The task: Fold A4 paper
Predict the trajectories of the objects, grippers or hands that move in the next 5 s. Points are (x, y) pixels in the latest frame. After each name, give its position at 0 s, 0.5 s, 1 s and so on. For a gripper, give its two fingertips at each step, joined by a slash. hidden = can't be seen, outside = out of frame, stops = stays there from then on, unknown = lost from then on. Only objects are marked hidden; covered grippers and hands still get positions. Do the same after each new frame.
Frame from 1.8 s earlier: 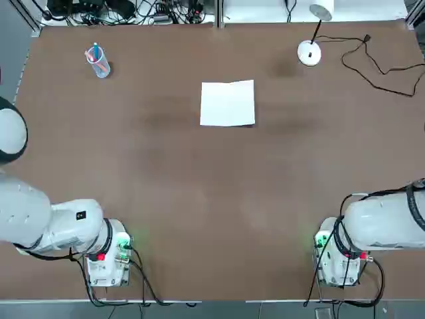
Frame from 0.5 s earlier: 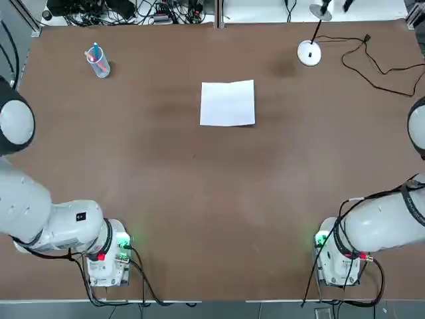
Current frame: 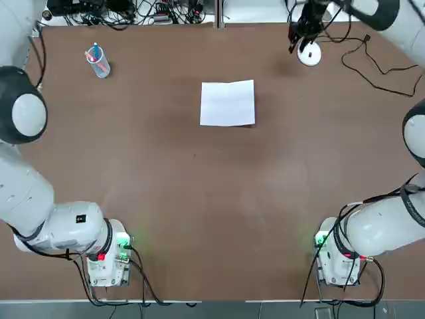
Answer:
white A4 paper: (228, 104) (228, 104) (228, 104) (228, 104) (228, 104) (228, 104) (227, 101) (226, 100) (225, 100) (223, 100) (219, 100)
left gripper: outside (151, 22)/(161, 21) (175, 42)/(184, 42) (194, 68)/(200, 68) (203, 86)/(205, 85) (204, 89)/(207, 88) stops
right gripper: (291, 53)/(301, 51) (284, 68)/(287, 68) (271, 89)/(274, 90) (265, 109)/(267, 109) (260, 120)/(262, 120) (254, 118)/(256, 119) (251, 110)/(252, 112) (249, 107)/(250, 109) (246, 105)/(248, 107) (242, 105)/(243, 107) (234, 107)/(235, 109)

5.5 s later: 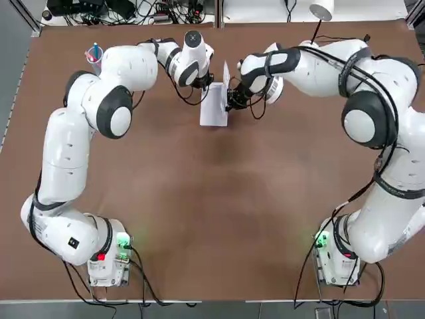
left gripper: (204, 90)/(207, 90) (201, 90)/(205, 89) (198, 88)/(202, 87) (189, 79)/(198, 77) (181, 70)/(193, 68) (172, 60)/(186, 56) (162, 48)/(177, 40) (149, 36)/(165, 26) (135, 26)/(152, 17) outside outside
right gripper: (225, 109)/(226, 111) (223, 113)/(225, 115) (222, 116)/(223, 117) (221, 115)/(222, 116) (220, 114)/(222, 115) (220, 110)/(222, 112) (221, 103)/(223, 105) (222, 96)/(224, 98) (222, 88)/(225, 90) (222, 75)/(227, 78) (221, 63)/(229, 67)

